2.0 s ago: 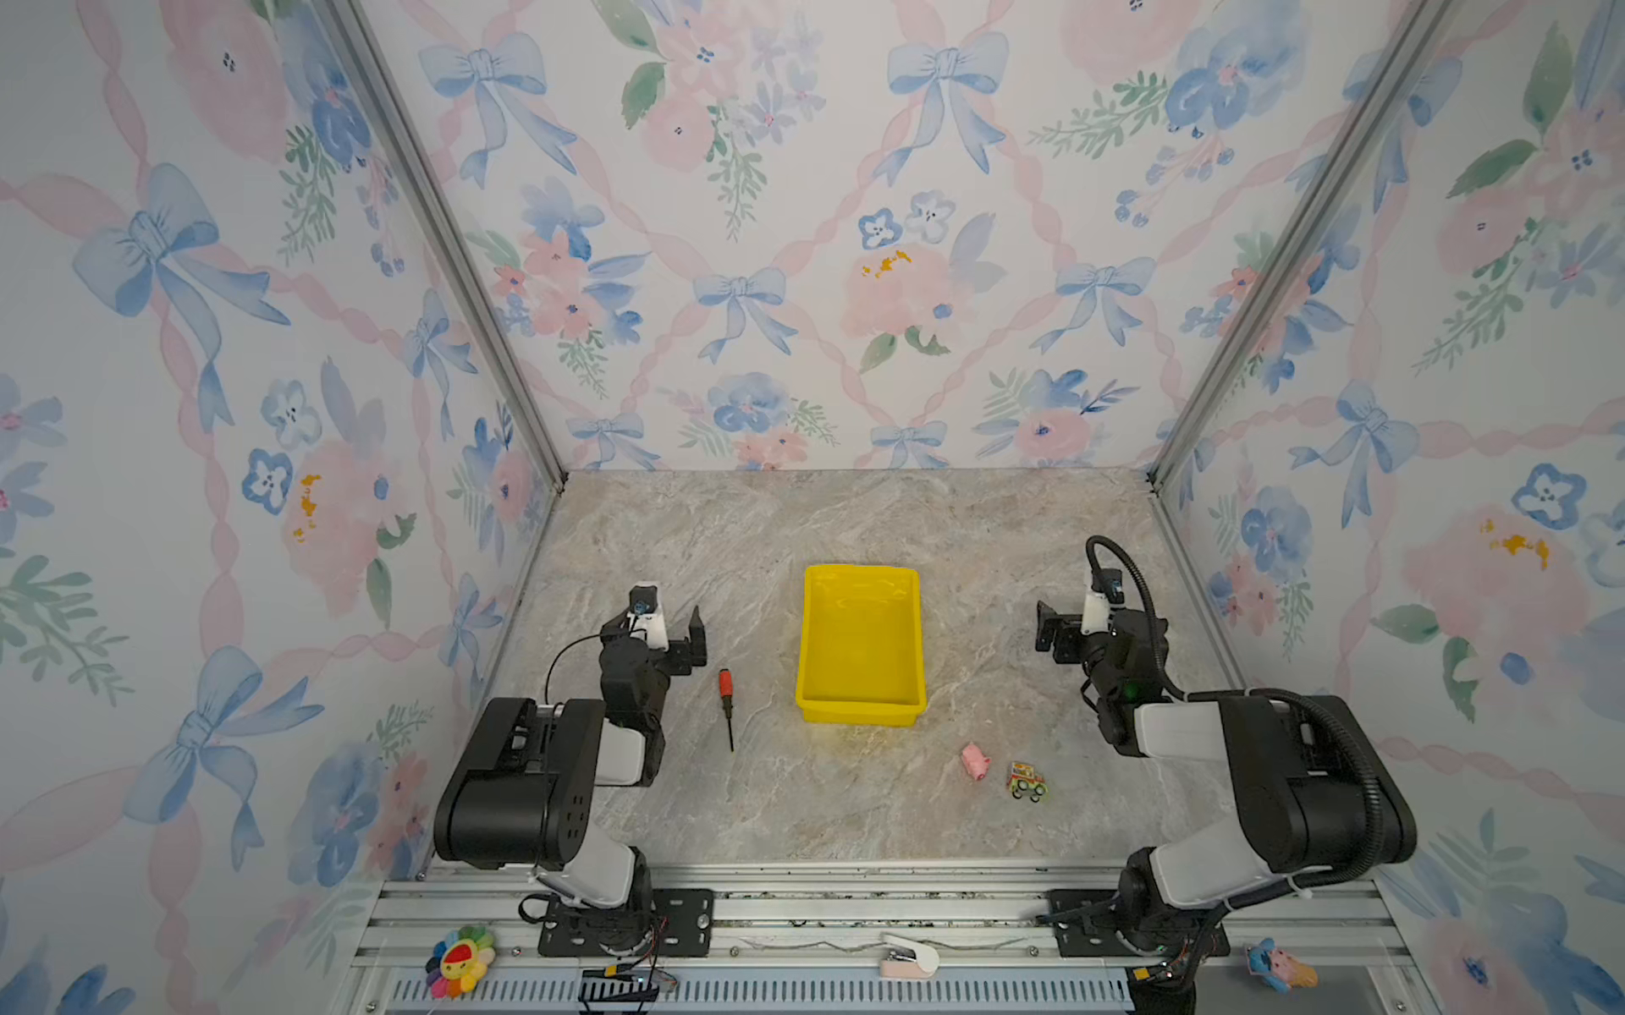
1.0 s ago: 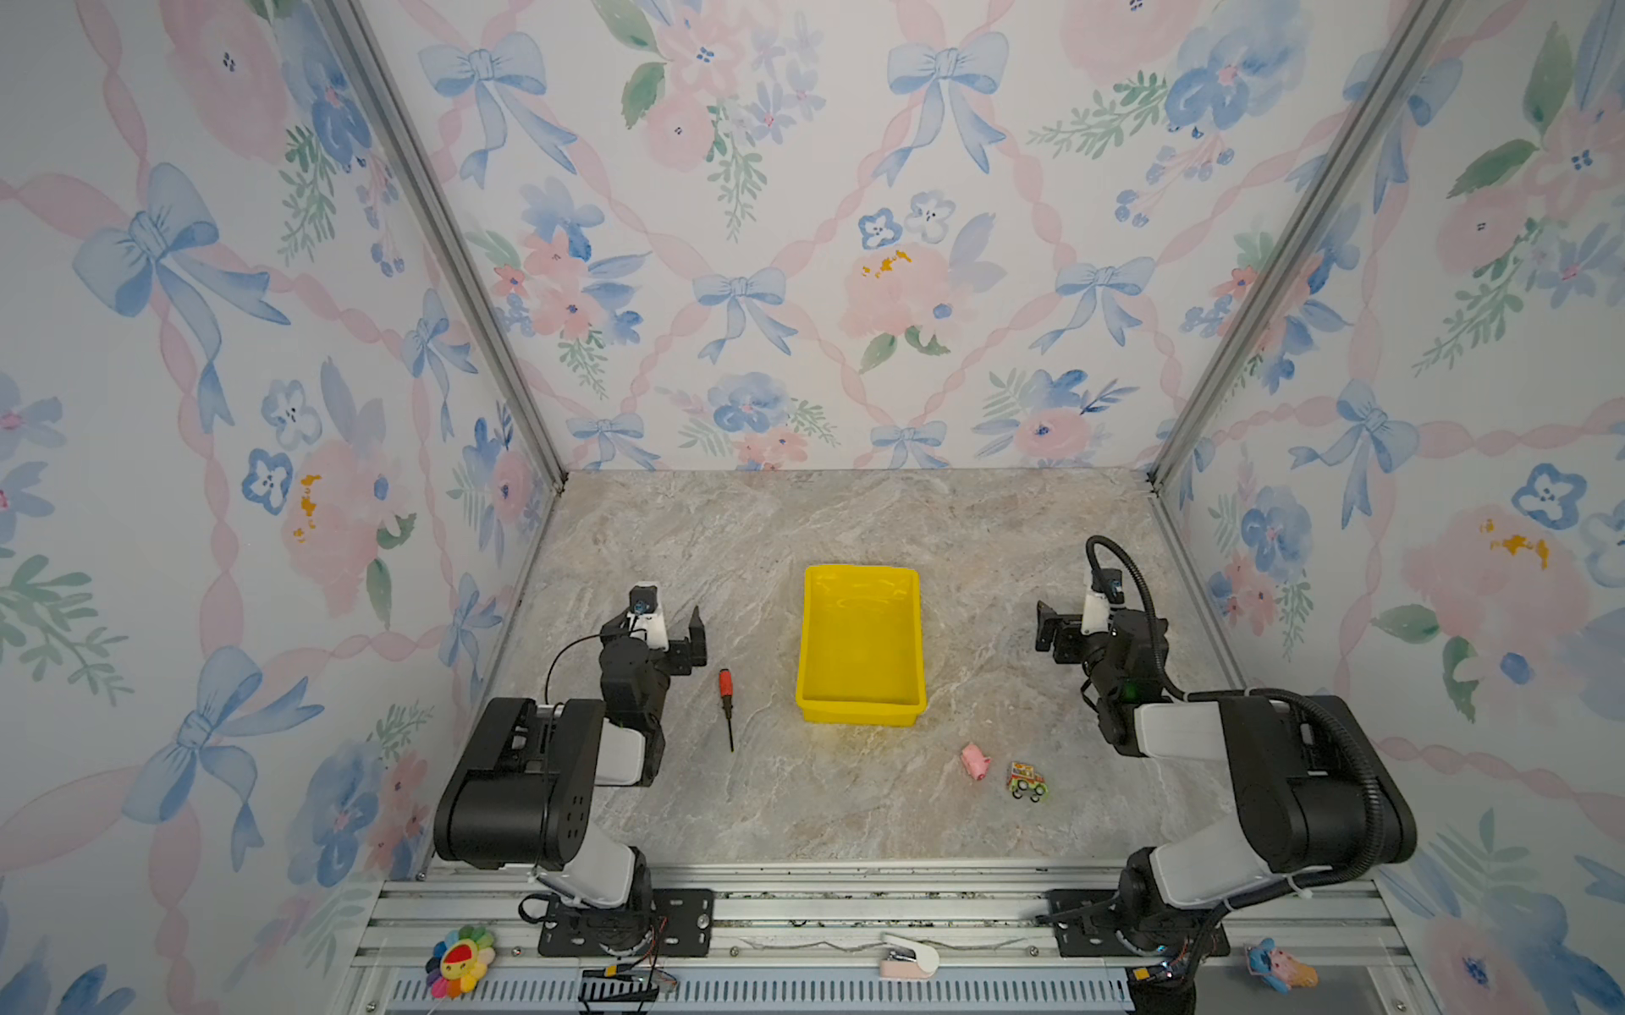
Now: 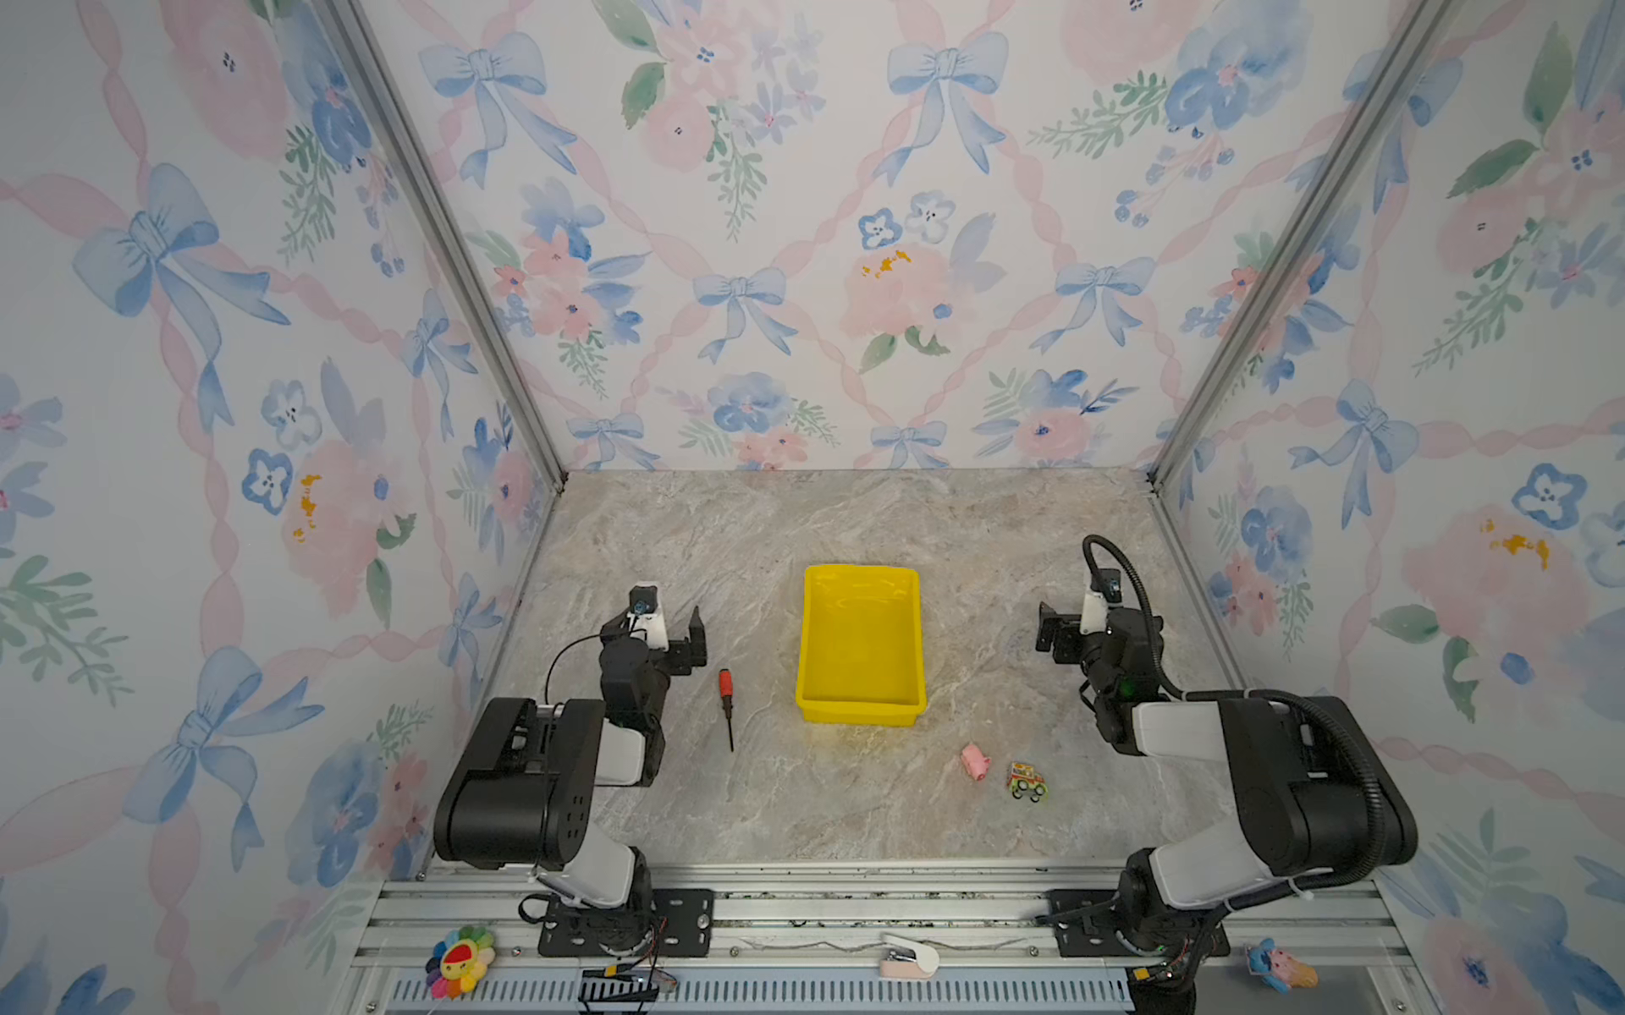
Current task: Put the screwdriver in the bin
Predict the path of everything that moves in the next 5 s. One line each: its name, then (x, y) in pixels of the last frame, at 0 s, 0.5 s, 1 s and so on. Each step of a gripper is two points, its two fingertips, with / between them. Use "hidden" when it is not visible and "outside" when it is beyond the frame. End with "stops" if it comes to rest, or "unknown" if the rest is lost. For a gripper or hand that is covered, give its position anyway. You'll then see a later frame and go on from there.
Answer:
robot's left gripper: (636, 610)/(698, 611) (630, 607)/(693, 607) (624, 602)/(688, 600) (647, 574)/(712, 566) (670, 599)/(733, 586) (684, 639)/(745, 625) (691, 657)/(749, 646) (705, 663)/(754, 655) (716, 679)/(747, 674) (724, 683)/(736, 681) (727, 683)/(732, 683)
robot's right gripper: (1041, 606)/(1101, 606) (1047, 599)/(1110, 600) (1032, 599)/(1097, 595) (1018, 558)/(1083, 563) (970, 579)/(1035, 581) (916, 587)/(980, 575) (879, 598)/(940, 577) (869, 597)/(929, 575) (860, 599)/(918, 576) (860, 594)/(920, 571) (870, 589)/(930, 565)

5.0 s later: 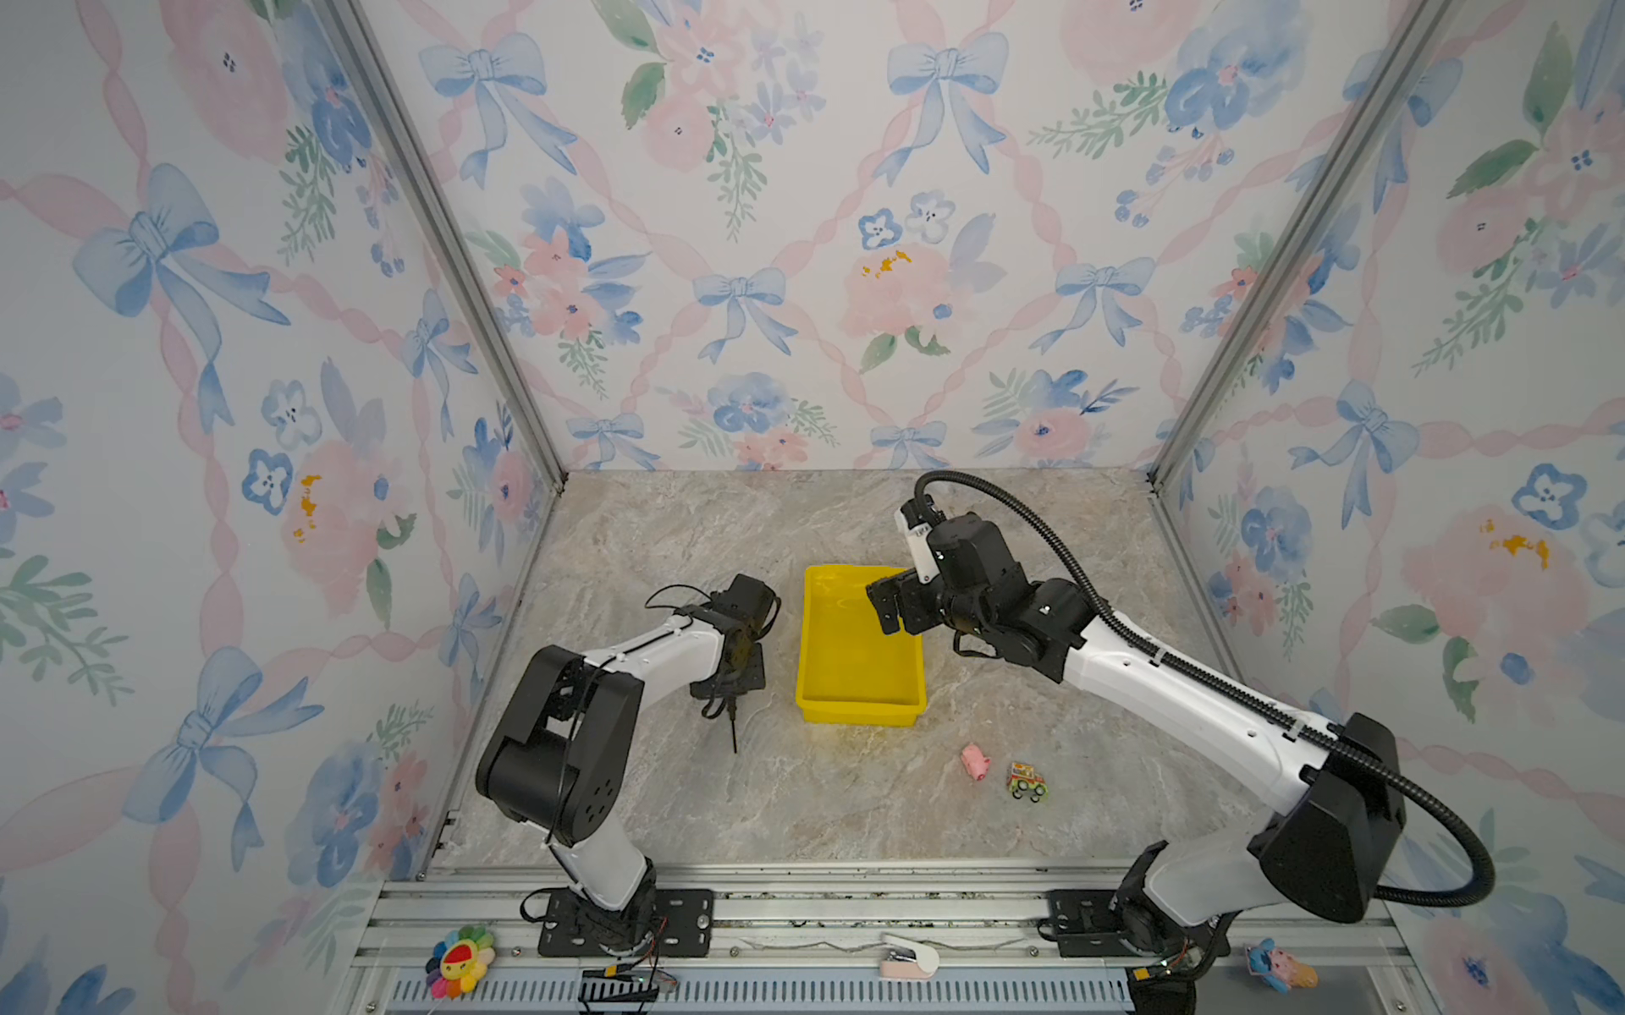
red-handled screwdriver: (731, 710) (744, 690) (785, 622) (844, 620) (863, 614) (868, 632) (863, 645) stops
robot's left gripper: (727, 683)/(732, 683) (737, 660)/(743, 659) (776, 588)/(782, 587) (846, 584)/(852, 584) (860, 583)/(866, 582) (867, 601)/(873, 601) (862, 617)/(868, 617) (862, 637)/(867, 637) (857, 635)/(873, 634) (848, 607)/(884, 604) (805, 590)/(867, 588)
robot's right gripper: (870, 589)/(930, 565) (907, 594)/(965, 571) (955, 606)/(1015, 586) (987, 618)/(1051, 600) (986, 630)/(1050, 614) (982, 636)/(1046, 623) (979, 630)/(1043, 619) (980, 634)/(1043, 623) (991, 630)/(1056, 621) (1009, 613)/(1074, 610) (1023, 610)/(1092, 611)

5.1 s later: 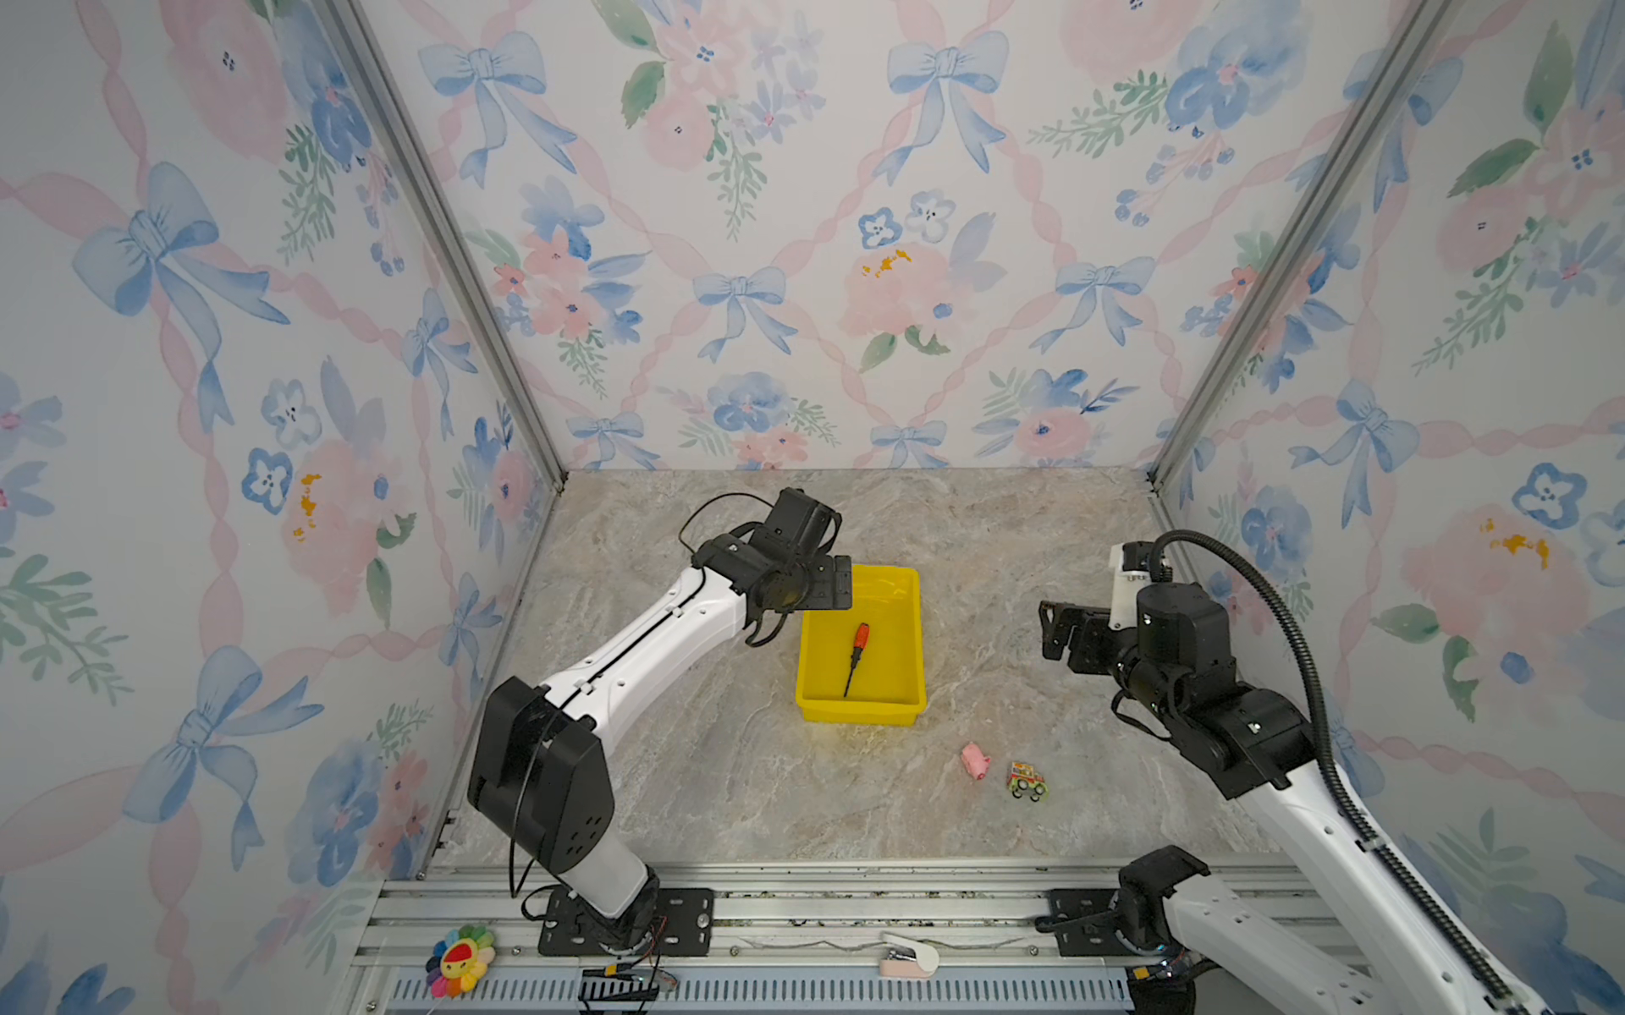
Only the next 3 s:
robot's left gripper: (777, 586)/(842, 584) (640, 611)/(708, 598) (579, 663)/(647, 637) (603, 676)/(672, 669) (620, 658)/(686, 658) (641, 616)/(704, 620) (633, 618)/(695, 619)
robot's right gripper: (1043, 606)/(1114, 612) (1107, 617)/(1177, 644) (1108, 659)/(1183, 673) (1085, 669)/(1155, 679) (1068, 637)/(1134, 645) (1050, 618)/(1112, 623) (1048, 607)/(1110, 610)

